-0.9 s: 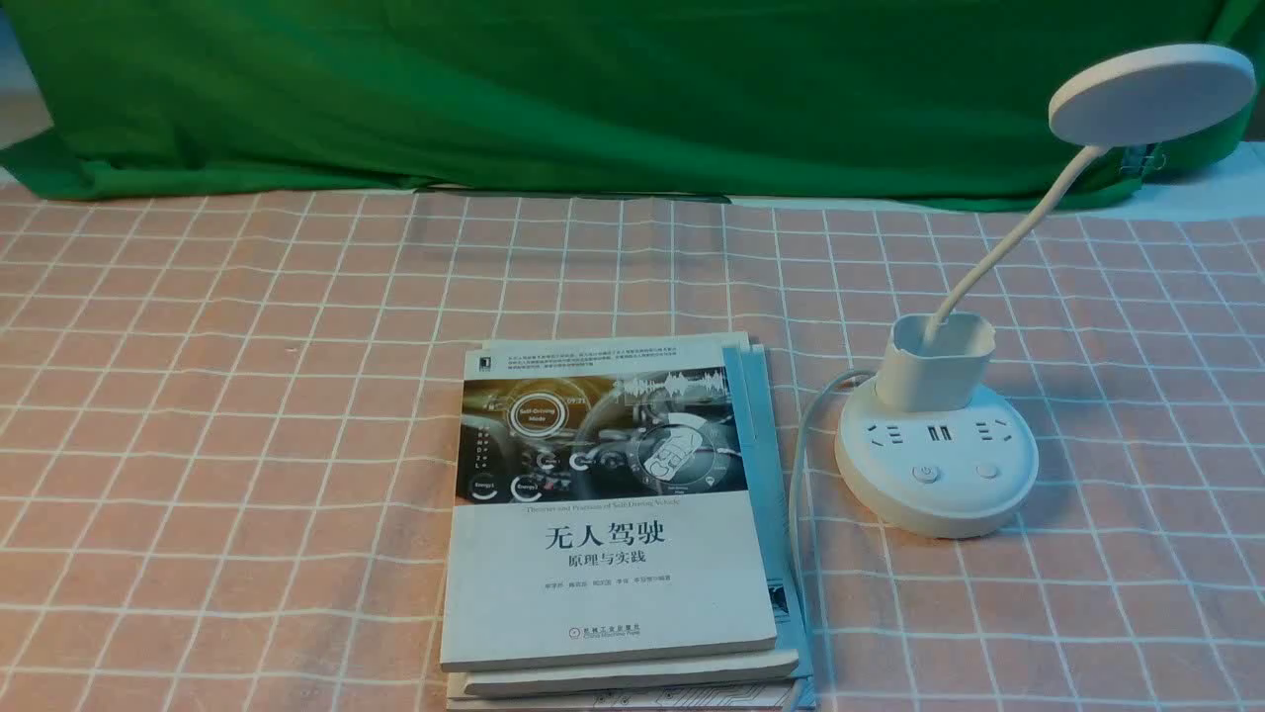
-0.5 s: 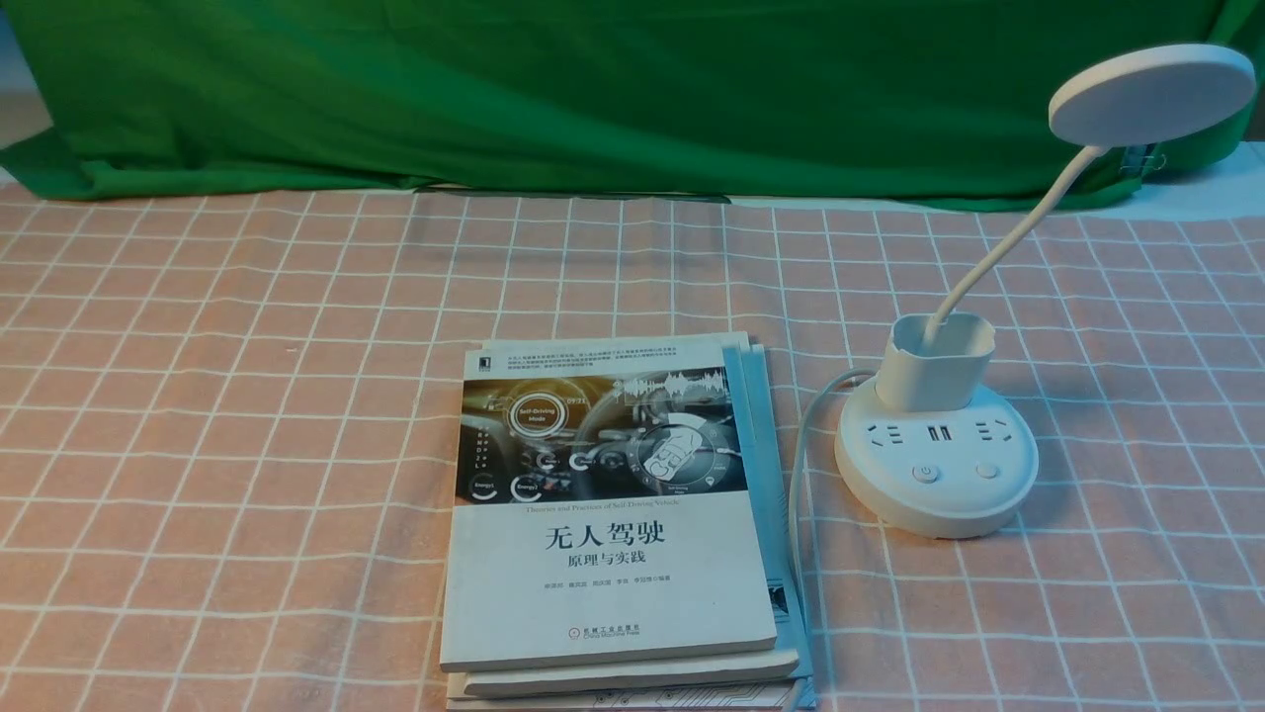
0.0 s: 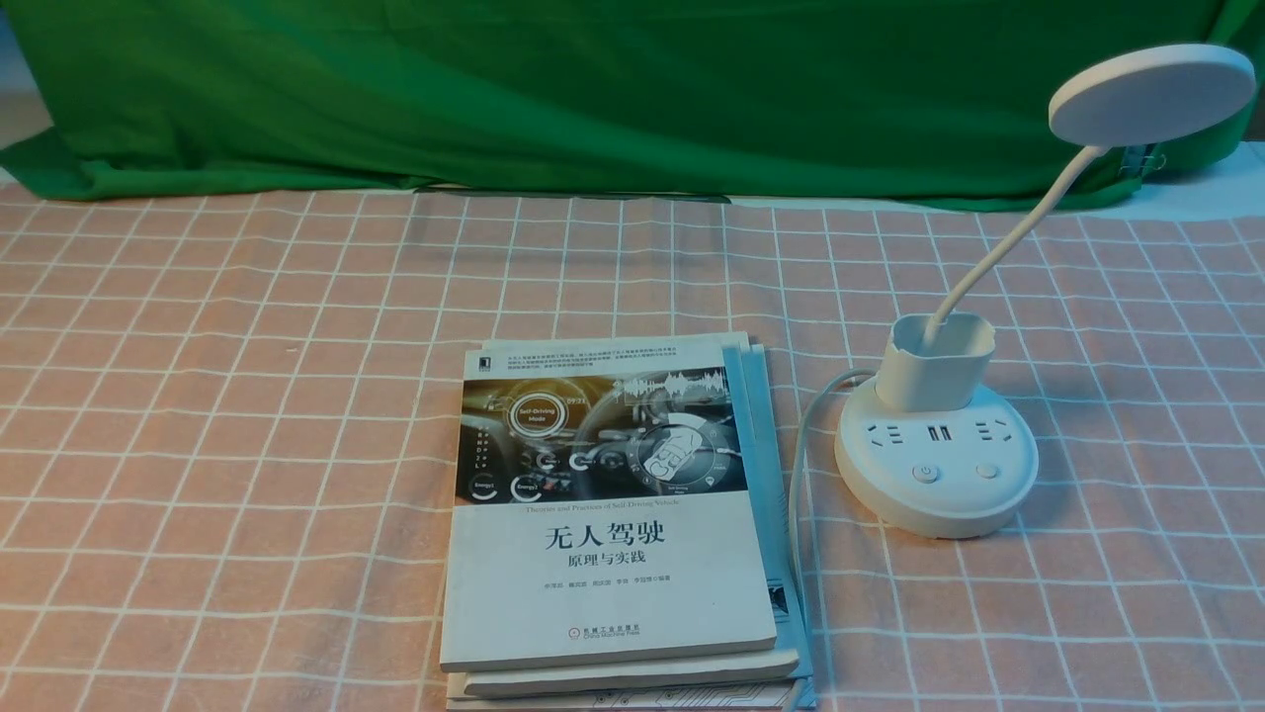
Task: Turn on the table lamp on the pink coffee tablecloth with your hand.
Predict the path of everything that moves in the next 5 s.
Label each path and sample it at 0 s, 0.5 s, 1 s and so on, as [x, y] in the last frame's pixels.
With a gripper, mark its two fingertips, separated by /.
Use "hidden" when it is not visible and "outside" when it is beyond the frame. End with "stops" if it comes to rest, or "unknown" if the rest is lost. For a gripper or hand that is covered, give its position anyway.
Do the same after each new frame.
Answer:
black robot gripper: outside outside outside outside outside outside [995, 512]/[982, 485] [959, 481]/[947, 455] [952, 489]/[940, 463] [978, 481]/[964, 455] outside

